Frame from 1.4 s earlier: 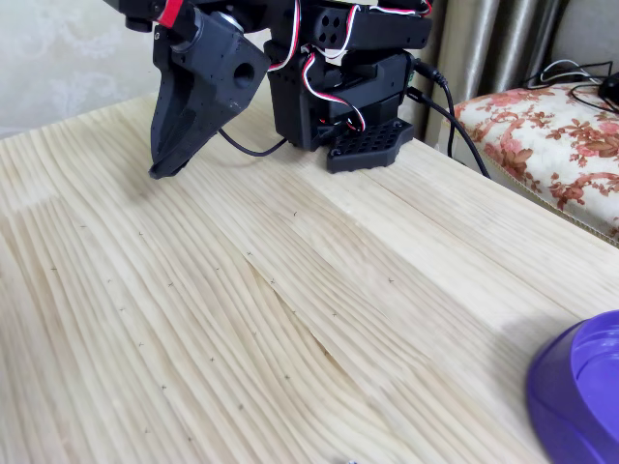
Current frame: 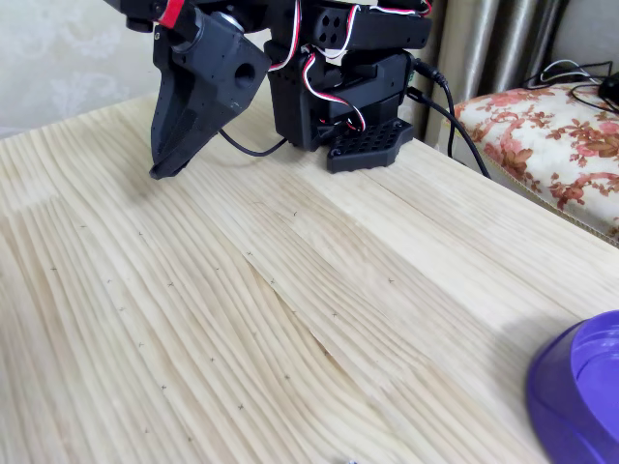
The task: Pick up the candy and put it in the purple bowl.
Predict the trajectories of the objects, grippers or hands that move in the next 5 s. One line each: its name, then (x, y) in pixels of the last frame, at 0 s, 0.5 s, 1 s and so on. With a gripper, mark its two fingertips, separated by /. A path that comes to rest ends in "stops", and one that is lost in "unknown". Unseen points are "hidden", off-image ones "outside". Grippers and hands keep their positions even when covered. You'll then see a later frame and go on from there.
black gripper: (157, 177)/(153, 171) (157, 177)/(153, 171) (157, 177)/(153, 171) (157, 177)/(153, 171) (158, 178)/(154, 172) (147, 173)/(144, 168) (120, 163)/(117, 157) (178, 186)/(180, 182) (259, 217)/(266, 216) (356, 283)/(366, 283) (463, 371)/(477, 373)

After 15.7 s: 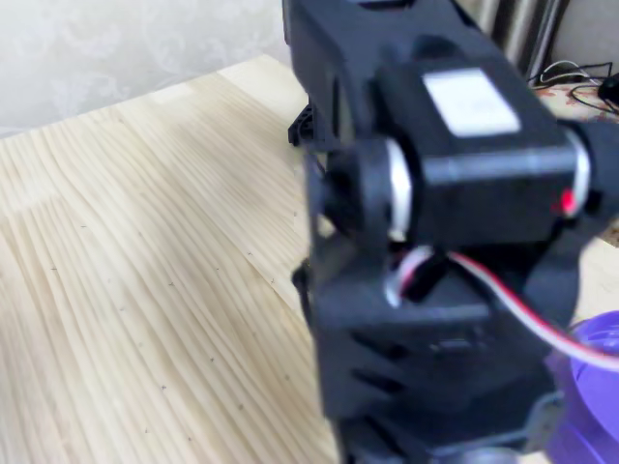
black gripper: outside outside outside outside outside outside outside (486, 298)/(495, 301) (340, 254)/(343, 253) (158, 199)/(154, 194) (64, 164)/(56, 157)

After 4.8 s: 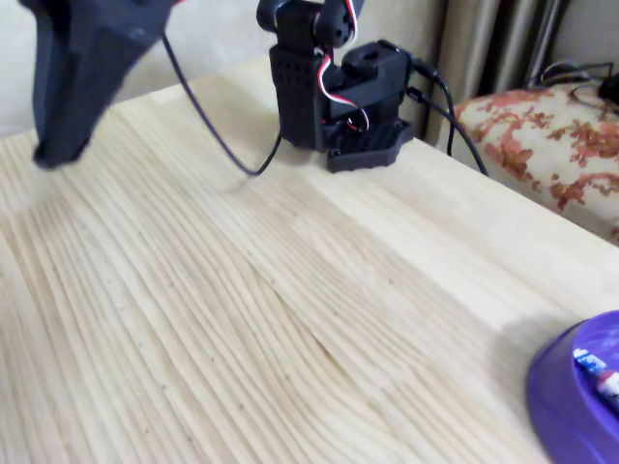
black gripper: (48, 166)/(40, 159) (87, 162)/(80, 155) (126, 157)/(121, 151) (141, 168)/(136, 161) (146, 176)/(141, 170) stops

